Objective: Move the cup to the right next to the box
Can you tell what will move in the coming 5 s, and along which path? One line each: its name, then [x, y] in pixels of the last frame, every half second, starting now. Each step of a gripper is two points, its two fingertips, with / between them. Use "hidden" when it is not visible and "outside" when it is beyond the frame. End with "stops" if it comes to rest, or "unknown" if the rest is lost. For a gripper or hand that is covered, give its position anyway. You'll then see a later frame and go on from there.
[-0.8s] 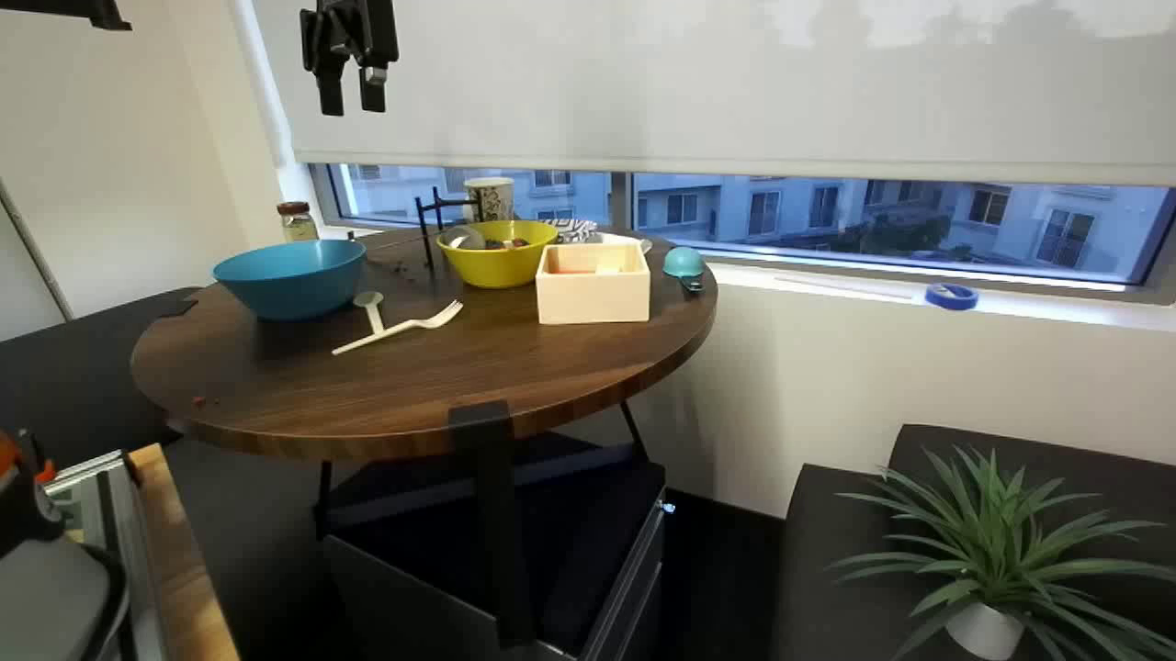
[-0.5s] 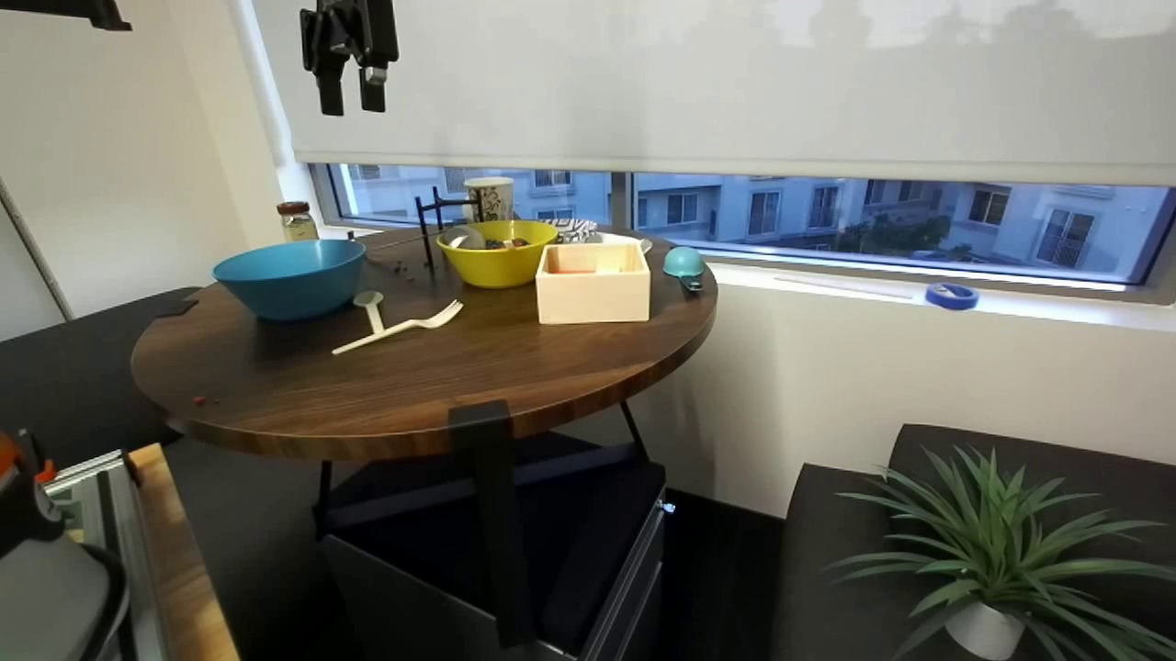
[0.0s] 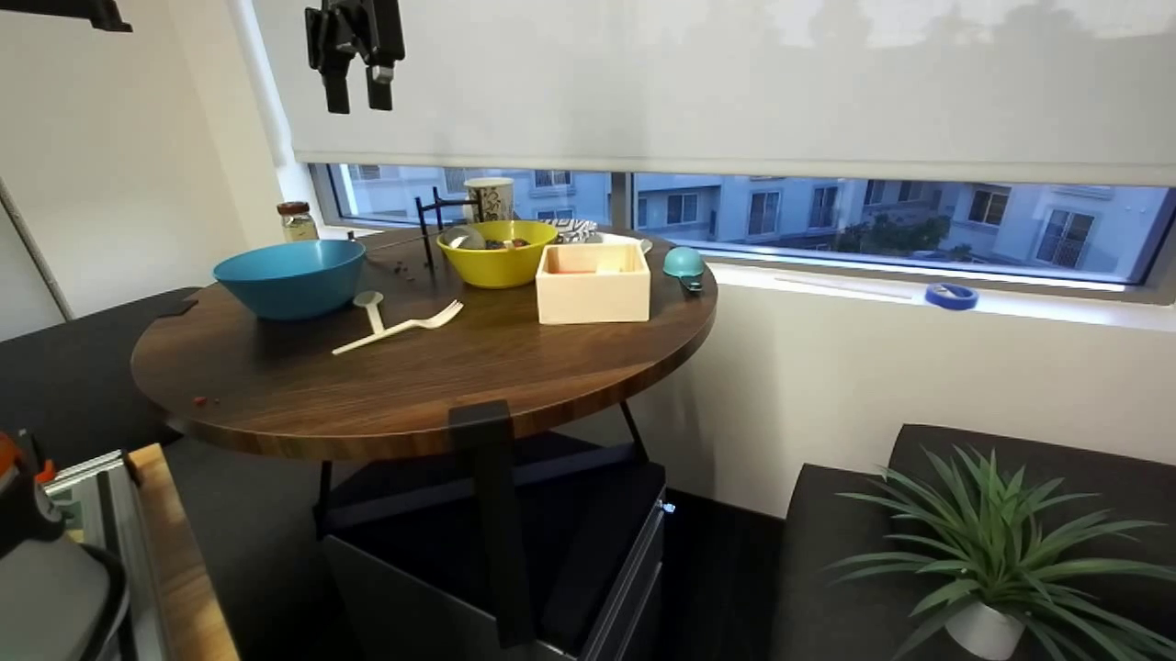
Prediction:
patterned white paper cup: [491, 209] [491, 209] [491, 209] [491, 209] [491, 209] [491, 170] [491, 131] [508, 104] [536, 84] [556, 82] [570, 83]
gripper: [383, 110]/[343, 114] [477, 117]/[436, 109] [513, 156]/[476, 142] [517, 180]/[482, 165] [514, 190]/[492, 181] [507, 193]/[505, 192] [501, 132]/[500, 131] [515, 51]/[514, 51] [531, 40]/[531, 40] [545, 50]/[545, 49] [555, 51]/[555, 50]

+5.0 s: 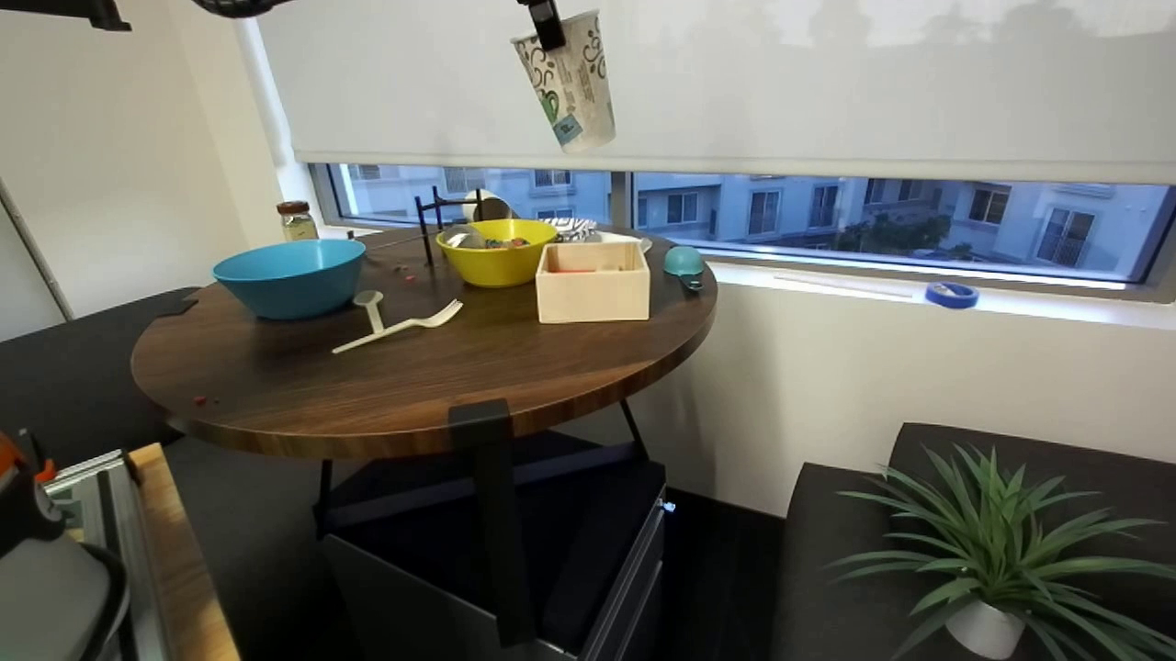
patterned white paper cup: [570, 83] [657, 99] [706, 145] [695, 211] [678, 243] [664, 248] [652, 247] [663, 247] [669, 252] [669, 260] [668, 265]
gripper: [555, 51]/[555, 50] [650, 56]/[651, 54] [693, 128]/[694, 126] [686, 204]/[686, 203] [675, 227]/[675, 226] [657, 229]/[658, 228] [640, 231]/[640, 230] [658, 229]/[658, 227] [664, 233]/[665, 231] [662, 245]/[662, 243] [634, 212]/[633, 193]

